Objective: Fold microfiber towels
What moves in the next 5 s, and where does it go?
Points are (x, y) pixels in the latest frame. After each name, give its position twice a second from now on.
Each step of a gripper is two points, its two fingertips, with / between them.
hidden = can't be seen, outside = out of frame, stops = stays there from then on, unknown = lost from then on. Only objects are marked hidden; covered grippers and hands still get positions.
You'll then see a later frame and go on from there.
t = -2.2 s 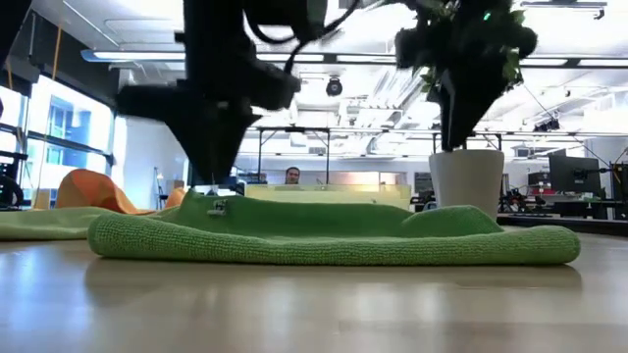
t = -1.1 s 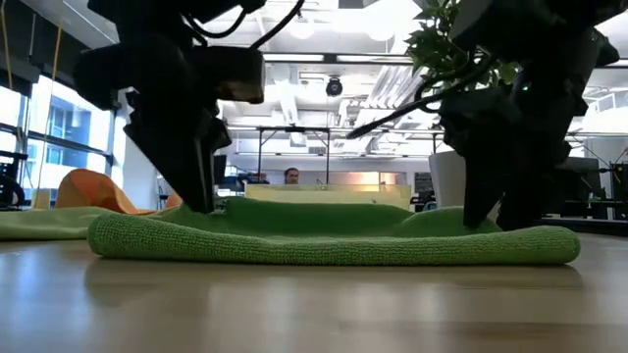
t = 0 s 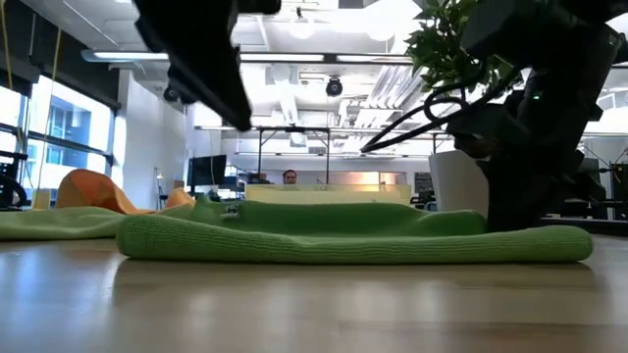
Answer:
dark green microfiber towel: (348, 233) (412, 235) (453, 236) (466, 236) (478, 236) (509, 227) (545, 215) (543, 214) (515, 221) (492, 227) (488, 231)
robot's left gripper: (250, 130)/(250, 120) (267, 38)/(268, 17) (255, 21)/(251, 4) (254, 37)/(249, 24) (246, 45)/(240, 34) (235, 6)/outside outside outside stops
robot's right gripper: (504, 257)/(505, 257) (536, 262)/(536, 262) (562, 237)/(572, 239) (517, 247)/(546, 253) (552, 259)/(559, 259) (617, 207)/(617, 207) (621, 132)/(621, 132) (571, 150)/(571, 150) (459, 194)/(459, 194) (418, 196)/(430, 194) (445, 140)/(453, 134)

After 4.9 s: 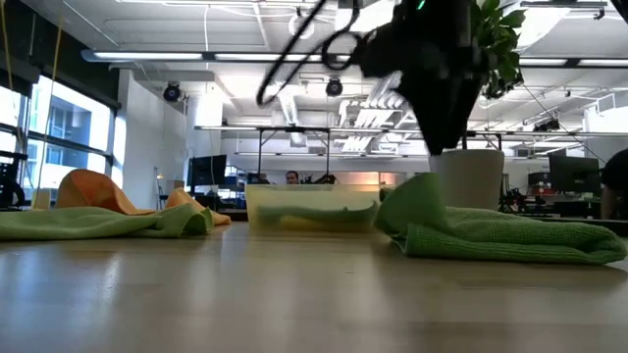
dark green microfiber towel: (488, 230) (491, 232) (491, 232) (491, 232) (491, 232) (491, 235) (484, 234) (442, 177) (401, 159) (382, 163) (376, 169)
robot's left gripper: outside outside (354, 23)/outside (467, 122)/(477, 121) (498, 179)/(517, 192) (476, 239)/(491, 255) (457, 262)/(460, 265) (440, 155)/(441, 155) (396, 92)/(397, 92) (390, 89)/(390, 89) (355, 130)/(355, 130)
robot's right gripper: (438, 158)/(451, 152) (505, 103)/(509, 102) (592, 89)/(586, 104) (602, 140)/(592, 151) (594, 158)/(589, 174) (559, 154)/(557, 168) (553, 154)/(552, 168) (548, 143)/(548, 160) outside outside (619, 146)/(608, 168)

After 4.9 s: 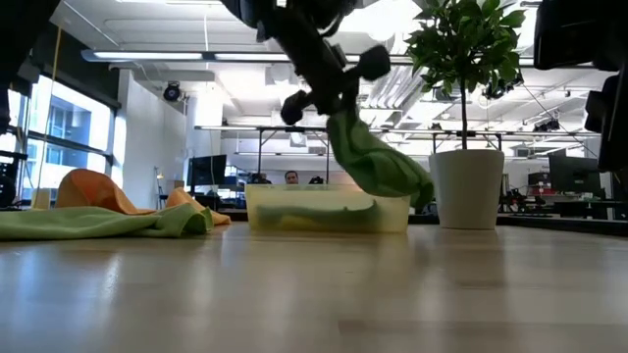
dark green microfiber towel: (378, 165) (366, 185) (342, 189) (323, 192) (310, 196) (307, 196) stops
light green microfiber towel: (96, 224) (96, 224) (96, 224) (96, 224) (96, 224) (96, 224) (96, 224) (96, 224) (96, 224) (96, 224) (111, 227)
robot's left gripper: (358, 122)/(359, 122) (343, 167)/(343, 167) (306, 174)/(308, 175) (295, 173)/(296, 174) (290, 165)/(292, 166) (295, 171)/(297, 174) (283, 138)/(290, 150) (263, 120)/(276, 119) (159, 151)/(161, 158) (172, 200)/(184, 208) (176, 231)/(190, 237)
robot's right gripper: (619, 146)/(608, 168) (619, 146)/(608, 168) (619, 146)/(608, 168) (619, 147)/(608, 169) (619, 147)/(608, 169) (596, 146)/(589, 166) (581, 142)/(576, 162) stops

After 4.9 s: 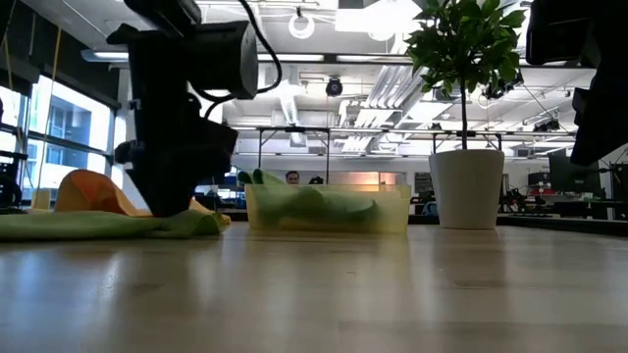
light green microfiber towel: (102, 226) (149, 233) (216, 239) (216, 239) (216, 239) (216, 239) (216, 239) (219, 237) (257, 221) (364, 184) (412, 162)
robot's left gripper: (163, 229)/(176, 236) (257, 236)/(279, 227) (385, 209)/(416, 183) (336, 168)/(353, 150) (169, 160)/(146, 158) (132, 161)/(98, 159) (80, 108)/(34, 93) (109, 18)/outside outside outside (388, 24)/outside
robot's right gripper: (582, 142)/(577, 163) (583, 142)/(577, 163) (583, 143)/(577, 163) (528, 102)/(526, 130) (403, 84)/(416, 114) (386, 174)/(406, 196) (394, 228)/(416, 245) (406, 243)/(408, 244) (408, 149)/(408, 150) (431, 47)/(431, 47) outside

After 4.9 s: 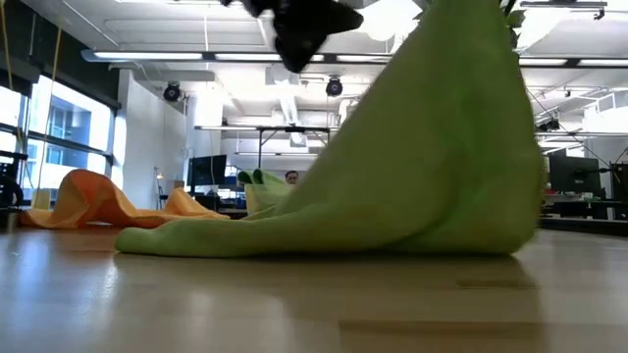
light green microfiber towel: (407, 162) (432, 162) (423, 158) (473, 180) (505, 186) (519, 188) (508, 179) (487, 173) (489, 174) (435, 166) (374, 136)
robot's left gripper: (366, 24)/outside (457, 17)/outside outside outside (457, 12)/outside outside outside (436, 59)/(428, 23) (420, 147)/(424, 134) (393, 177)/(393, 177) (255, 62)/(255, 62)

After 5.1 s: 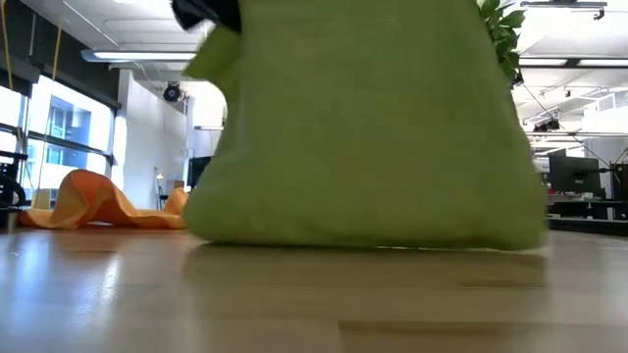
light green microfiber towel: (363, 127) (320, 107) (304, 134) (295, 172) (286, 210) (280, 223) (272, 229) (263, 237) (265, 241) (257, 242) (243, 246)
robot's left gripper: (246, 35)/(246, 34) (239, 14)/(239, 14) (175, 58)/(175, 58) outside (165, 164)/(165, 164) (195, 187)/(195, 187) (196, 197)/(196, 197) (201, 196)/(196, 199) (138, 192)/(121, 193) (114, 237)/(97, 241) (42, 258)/(11, 259)
robot's right gripper: outside (397, 11)/(397, 11) (417, 36)/(417, 36) (543, 90)/(543, 90) (470, 182)/(470, 182) (439, 220)/(439, 220) (424, 219)/(424, 219) (458, 206)/(456, 202) (462, 226)/(467, 224) (474, 229)/(485, 230) (478, 204)/(489, 205)

